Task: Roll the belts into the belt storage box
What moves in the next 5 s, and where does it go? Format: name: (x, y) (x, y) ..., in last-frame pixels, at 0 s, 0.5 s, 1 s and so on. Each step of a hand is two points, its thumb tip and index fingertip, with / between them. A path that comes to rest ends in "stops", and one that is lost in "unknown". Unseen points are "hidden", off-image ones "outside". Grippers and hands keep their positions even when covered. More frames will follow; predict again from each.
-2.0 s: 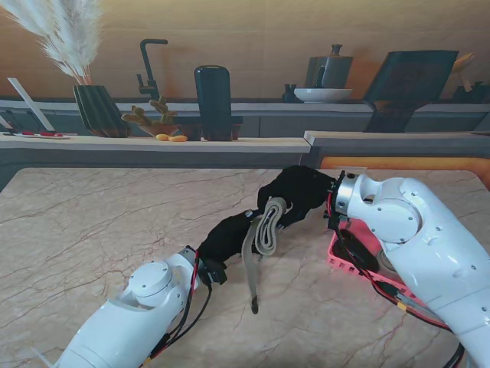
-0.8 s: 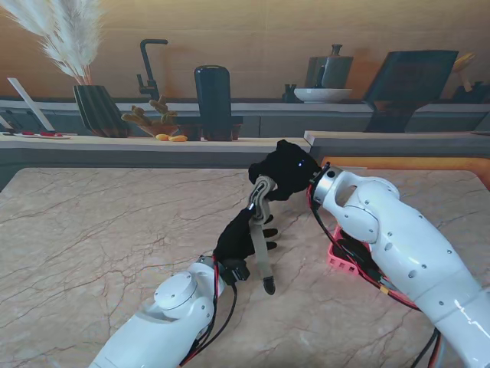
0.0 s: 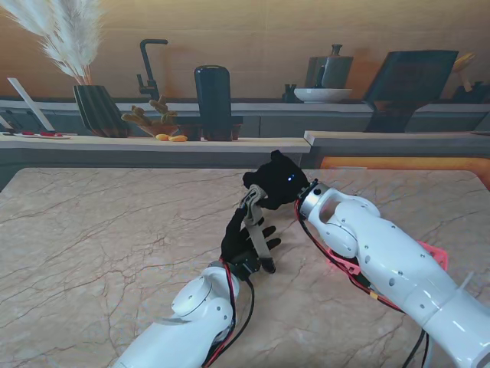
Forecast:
grey woven belt: (254, 214) (247, 218) (245, 217) (242, 212) (238, 212) (235, 212) (237, 215) (244, 221) (249, 224) (252, 228) (255, 237)
left hand: (243, 205)/(262, 219) (234, 205)/(247, 205) (233, 199)/(234, 198) (234, 197)/(227, 189) (235, 198)/(223, 186) (232, 202)/(221, 186) (240, 199)/(232, 185) (248, 198)/(246, 186) (254, 200)/(254, 187) (258, 205)/(259, 189) (263, 214)/(267, 198)
right hand: (259, 203)/(247, 186) (253, 213)/(241, 194) (250, 226)/(244, 200) (245, 228)/(246, 197) (237, 229)/(239, 201) (233, 233)/(234, 204) (238, 241)/(243, 211) (253, 242)/(255, 221) (266, 235)/(266, 216) (273, 229)/(270, 205) (273, 237)/(266, 197)

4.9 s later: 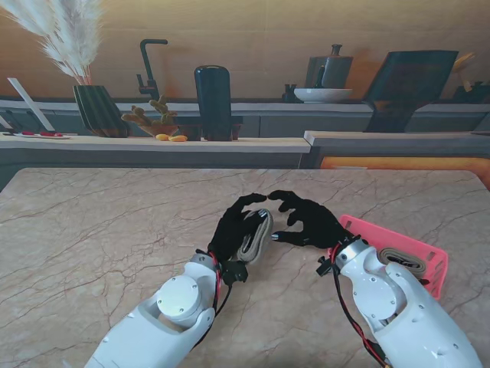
grey woven belt: (255, 236) (254, 241) (255, 245) (256, 245) (256, 244) (258, 242) (262, 238) (270, 232) (272, 226) (270, 223) (267, 221)
left hand: (263, 213)/(266, 198) (263, 219)/(271, 201) (265, 223)/(269, 200) (267, 223)/(267, 198) (267, 222)/(267, 197) (268, 220)/(268, 196) (263, 212)/(266, 195) (263, 214)/(268, 204) (268, 227)/(271, 219) (272, 238)/(273, 231) (272, 236)/(274, 229)
right hand: (274, 236)/(269, 196) (271, 242)/(256, 200) (269, 250)/(251, 211) (267, 252)/(250, 217) (264, 250)/(250, 217) (264, 247)/(254, 215) (268, 244)/(262, 214) (276, 236)/(268, 210) (276, 230)/(269, 205) (271, 226)/(266, 201) (264, 219)/(262, 194)

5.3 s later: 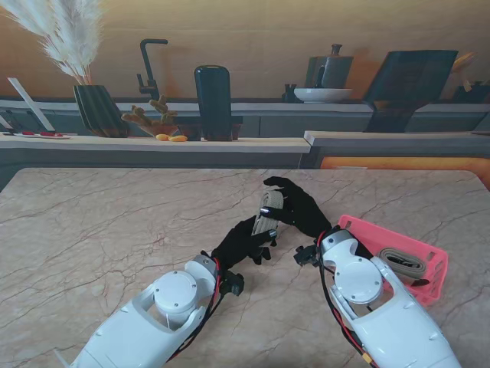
grey woven belt: (267, 218) (263, 213) (265, 212) (279, 197) (310, 191) (345, 215) (358, 229) (371, 242) (380, 252) (385, 255) (387, 258)
left hand: (273, 232)/(273, 225) (270, 228)/(269, 221) (273, 228)/(271, 219) (272, 224)/(271, 211) (252, 217)/(253, 198) (231, 209)/(231, 187) (226, 210)/(225, 188) (221, 212)/(219, 189) (217, 214)/(215, 192) (216, 219)/(215, 196) (214, 225)/(214, 200)
right hand: (263, 211)/(265, 182) (263, 215)/(265, 192) (261, 216)/(256, 201) (273, 198)/(273, 180) (299, 197)/(304, 170) (330, 225)/(334, 198) (344, 240)/(348, 212) (358, 255)/(363, 226) (357, 261)/(362, 231) (332, 253)/(336, 220) (310, 246)/(312, 212)

